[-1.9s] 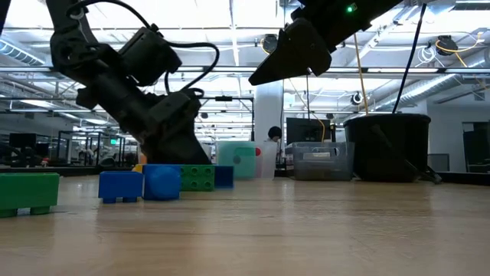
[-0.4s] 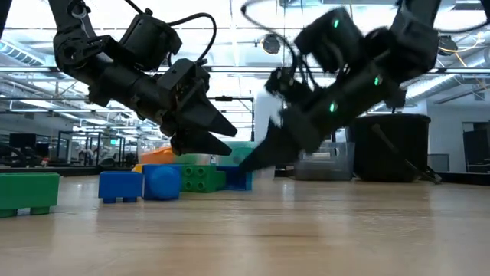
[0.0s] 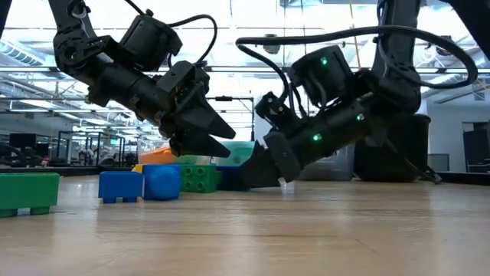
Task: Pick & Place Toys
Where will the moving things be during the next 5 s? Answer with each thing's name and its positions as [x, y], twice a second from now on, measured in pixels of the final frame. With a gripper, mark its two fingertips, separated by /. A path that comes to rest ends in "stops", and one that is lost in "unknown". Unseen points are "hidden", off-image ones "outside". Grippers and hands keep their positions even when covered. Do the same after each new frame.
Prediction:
large blue block: [233, 179] [228, 173] [250, 137] [255, 119] [251, 113] [247, 109] [240, 102] [199, 100] [173, 133] [160, 148] [159, 150]
small green block: [213, 180] [214, 176] [227, 140] [234, 157] [235, 178] stops
robot's left gripper: [230, 151]/[234, 133] [230, 152]/[234, 134] [233, 147]/[239, 123] [238, 137]/[244, 110] [242, 128]/[247, 98] [254, 113]/[260, 78] [258, 109]/[261, 93] [205, 110]/[211, 105] [171, 137]/[179, 137] [168, 144]/[186, 143] [170, 114]/[186, 102]
robot's right gripper: [223, 184]/[234, 179] [223, 181]/[229, 177] [242, 149]/[246, 145] [252, 126]/[257, 115] [253, 126]/[256, 114] [244, 110]/[249, 99] [245, 110]/[251, 100] [273, 70]/[279, 67] [279, 71]/[286, 69] [278, 70]/[285, 69] [275, 69]/[283, 73]

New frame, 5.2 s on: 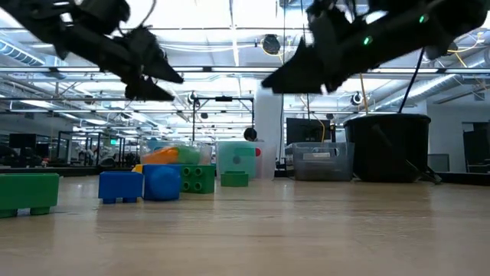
small green block: [234, 179] [234, 179] [233, 179] [233, 155] [235, 127] [237, 99] [227, 92] [191, 108] hidden hidden hidden
robot's left gripper: [174, 100]/[184, 84] [172, 88]/[175, 66] [172, 94]/[176, 68] [190, 102]/[193, 67] [237, 101]/[240, 56] [264, 104]/[264, 65] [258, 84]/[258, 74] [196, 114]/[200, 112] [177, 136]/[187, 135] [184, 99]/[195, 89] [171, 63]/[168, 40]
robot's right gripper: [265, 81]/[274, 87] [231, 166]/[242, 166] [227, 180]/[235, 178] [231, 158]/[234, 155] [238, 92]/[243, 86] [240, 94]/[245, 88] [241, 79]/[248, 74] [279, 63]/[284, 62] [287, 90]/[292, 87] [283, 74]/[289, 75] [250, 25]/[253, 41]

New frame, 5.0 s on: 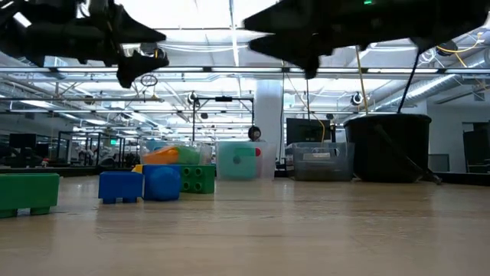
long green brick: [191, 179] [189, 178] [185, 183] [184, 183] [195, 119] [211, 84] [203, 89] [189, 102] [176, 123] [170, 143] hidden
robot's left gripper: [171, 63]/[168, 40] [168, 60]/[165, 36] [168, 61]/[165, 37] [168, 61]/[165, 37] [170, 71]/[164, 40] [199, 90]/[198, 59] [228, 87]/[227, 64] [215, 84]/[216, 78] [171, 130]/[176, 130] [171, 133]/[187, 132] [176, 111]/[172, 83]
robot's right gripper: [250, 25]/[253, 41] [196, 162]/[207, 158] [191, 177]/[200, 177] [190, 171]/[195, 172] [210, 130]/[213, 127] [229, 77]/[233, 70] [230, 79]/[234, 72] [244, 70]/[255, 63] [276, 76]/[287, 74] [274, 80]/[283, 79] [274, 77]/[282, 76]

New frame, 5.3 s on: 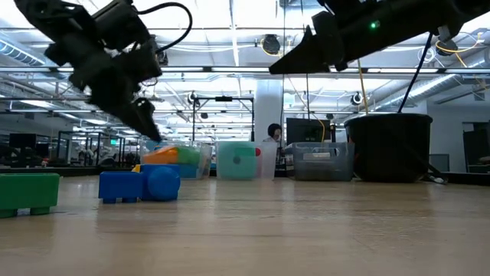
yellow block: [147, 175] hidden [190, 142] [222, 88] [254, 34] [245, 35] [221, 56] [201, 111] [195, 148] [197, 153] [198, 155]
robot's left gripper: [163, 137]/[149, 124] [161, 174]/[144, 178] [177, 168]/[173, 167] [241, 84]/[242, 78] [263, 24]/[265, 14] [262, 27]/[264, 17] [222, 45]/[228, 41] [204, 113]/[211, 112] [194, 142]/[203, 141] [185, 133]/[197, 133] [172, 78]/[173, 62]
robot's right gripper: [273, 69]/[281, 70] [273, 67]/[281, 68] [271, 66]/[279, 69] [256, 99]/[263, 102] [233, 51]/[244, 66] [237, 23]/[243, 40] [235, 44]/[240, 55] [235, 57]/[240, 65] [235, 58]/[240, 66] [235, 61]/[240, 69] [235, 63]/[240, 70]

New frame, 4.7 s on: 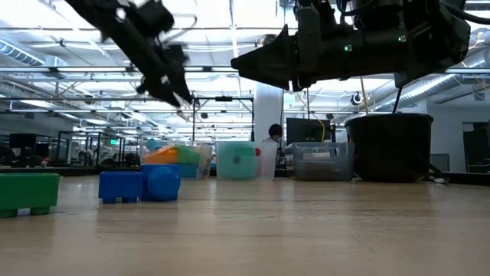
green studded brick: [26, 194] [26, 194] [26, 194] [33, 193] [40, 193] [63, 173] [118, 66] [175, 23] [179, 88] [182, 138] [179, 148]
robot's left gripper: [181, 111]/[192, 107] [144, 42]/[121, 12] [63, 79]/outside [92, 166]/[11, 179] [102, 190]/[27, 208] [88, 195]/[43, 204] [137, 77]/[112, 66] [181, 30]/[182, 23] [175, 96]/[180, 95] [176, 147]/[182, 147] [171, 132]/[187, 131]

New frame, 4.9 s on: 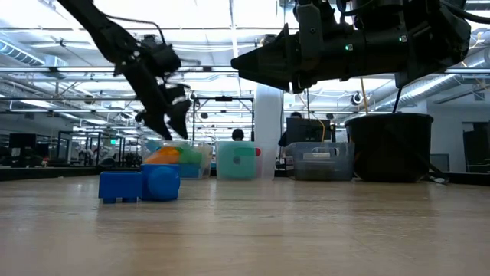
small blue brick: [120, 186] [120, 186] [120, 186] [130, 183] [156, 174] [181, 166] [193, 114] [189, 93] [182, 109] [181, 135] [179, 139]
blue block with round stud: [160, 182] [160, 182] [160, 182] [168, 182] [190, 182] [211, 182] stops
robot's left gripper: [171, 142]/[186, 142] [179, 72]/[190, 56] [175, 22]/outside [142, 126]/[62, 107] [176, 164]/[128, 184] [185, 156]/[156, 173] [196, 120]/[186, 129] [185, 75]/[192, 80] [173, 123]/[186, 130] [179, 139]/[189, 144] [179, 122]/[190, 125]
robot's right gripper: [235, 63]/[240, 71] [235, 63]/[240, 71] [243, 62]/[246, 72] [289, 34]/[287, 49] [294, 28]/[291, 44] stops

